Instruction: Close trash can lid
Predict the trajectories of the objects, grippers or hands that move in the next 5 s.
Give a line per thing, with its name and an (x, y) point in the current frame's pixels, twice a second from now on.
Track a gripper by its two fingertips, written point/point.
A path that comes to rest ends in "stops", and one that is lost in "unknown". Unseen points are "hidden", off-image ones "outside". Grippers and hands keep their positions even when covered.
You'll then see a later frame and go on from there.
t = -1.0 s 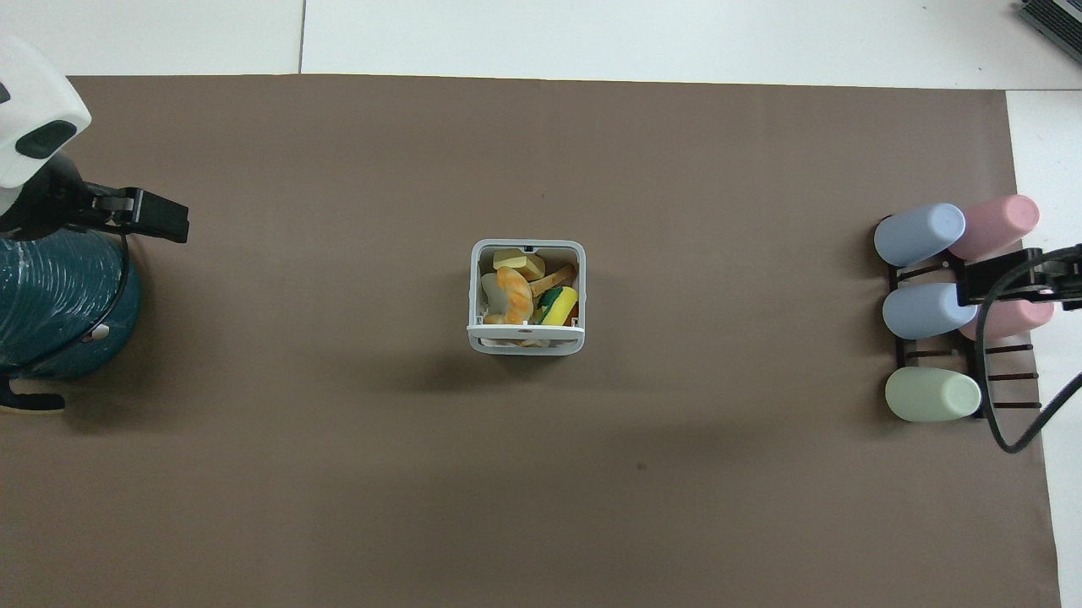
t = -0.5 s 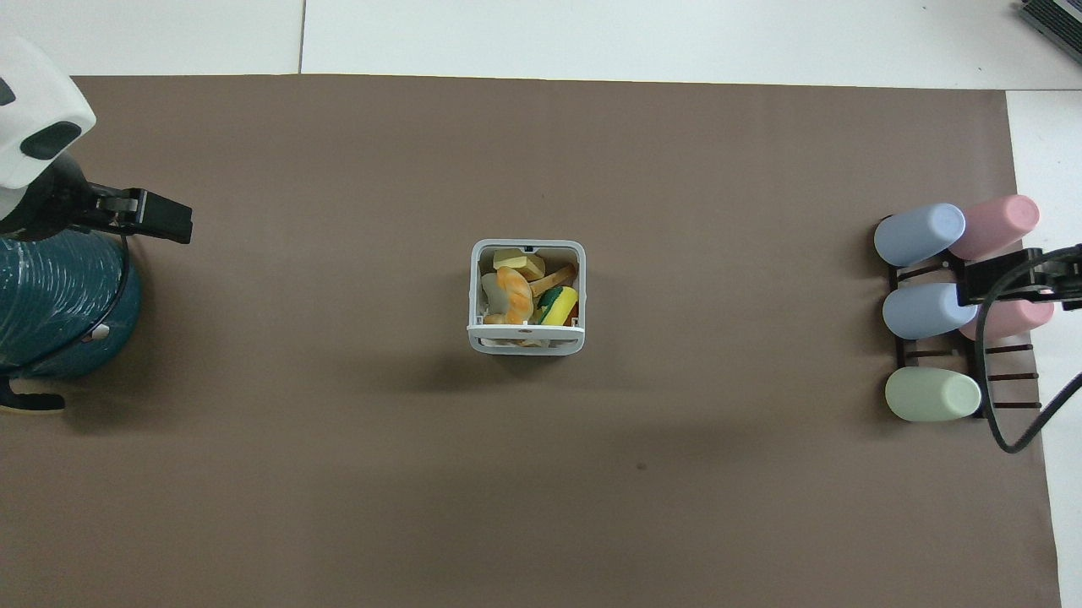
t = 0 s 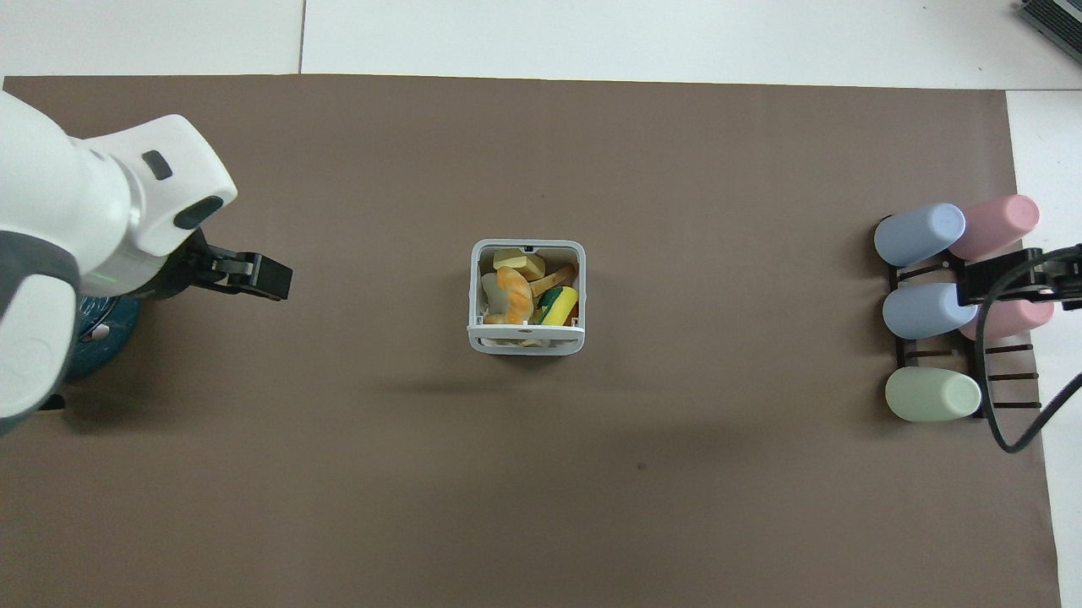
white trash can lid: (527, 338) (527, 338) (527, 338) (527, 338) (527, 337) (527, 317) (527, 304) stops
robot's left gripper: (274, 287)/(184, 274) (419, 332)/(332, 338) (472, 364)/(433, 368) (496, 375)/(485, 377) (521, 344)/(515, 346) (525, 304)/(520, 306) (516, 285)/(511, 287) (504, 273)/(502, 274) stops

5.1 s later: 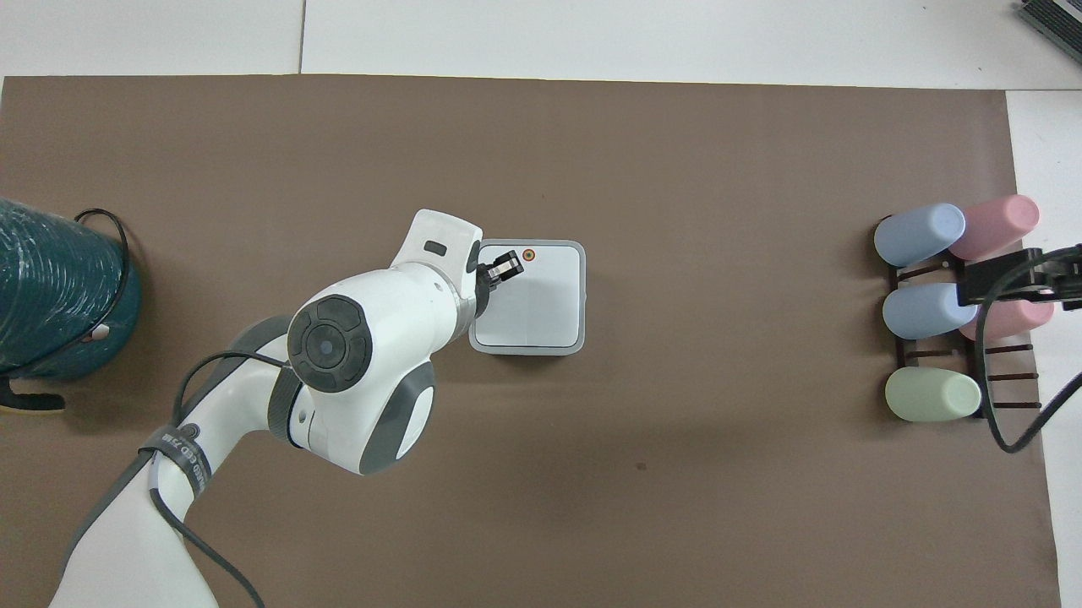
robot's left gripper: (501, 268)/(500, 268) (502, 267)/(501, 268) (502, 268)/(501, 268) (502, 266)/(502, 266) (503, 267)/(503, 267) (427, 242)/(427, 243) (242, 246)/(242, 246) (175, 267)/(140, 266) (192, 266)/(98, 262) (201, 259)/(107, 253) (201, 256)/(107, 245)

